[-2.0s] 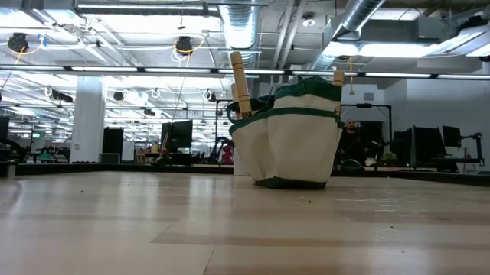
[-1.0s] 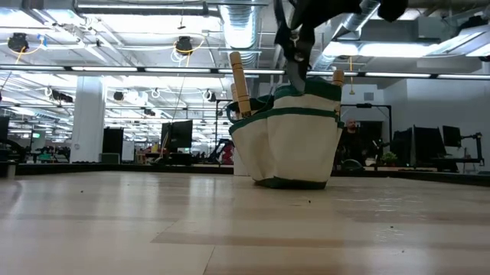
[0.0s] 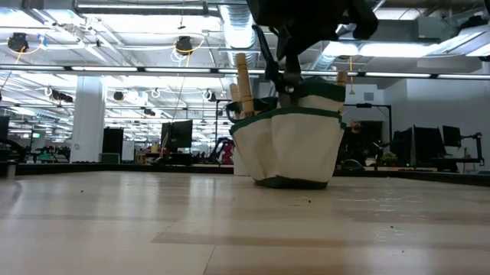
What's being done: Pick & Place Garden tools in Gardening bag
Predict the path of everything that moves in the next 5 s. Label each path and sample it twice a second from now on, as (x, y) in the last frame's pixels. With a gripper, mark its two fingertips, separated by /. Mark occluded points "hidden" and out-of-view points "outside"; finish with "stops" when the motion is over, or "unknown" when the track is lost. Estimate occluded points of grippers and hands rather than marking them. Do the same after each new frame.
green-handled pruning shears: (281, 76) (282, 90) (292, 92) (303, 100) (312, 107) stops
robot's left gripper: outside outside outside outside outside outside outside outside (156, 14)/(156, 14) outside outside
robot's right gripper: (282, 55)/(286, 55) (283, 70)/(289, 71) (292, 67)/(297, 68) (298, 73)/(303, 73) (315, 98)/(320, 99) (309, 94)/(333, 97) (315, 29)/(343, 40) outside (407, 13)/(407, 13) outside outside

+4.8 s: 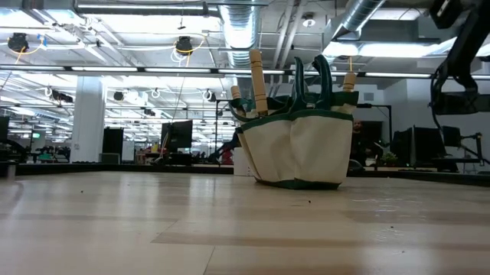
robot's left gripper: outside outside outside outside outside (89, 4)/(89, 3) (85, 25)/(84, 25) stops
robot's right gripper: outside outside outside outside (412, 22)/(412, 22) (404, 58)/(404, 58) (399, 71)/(399, 71) stops

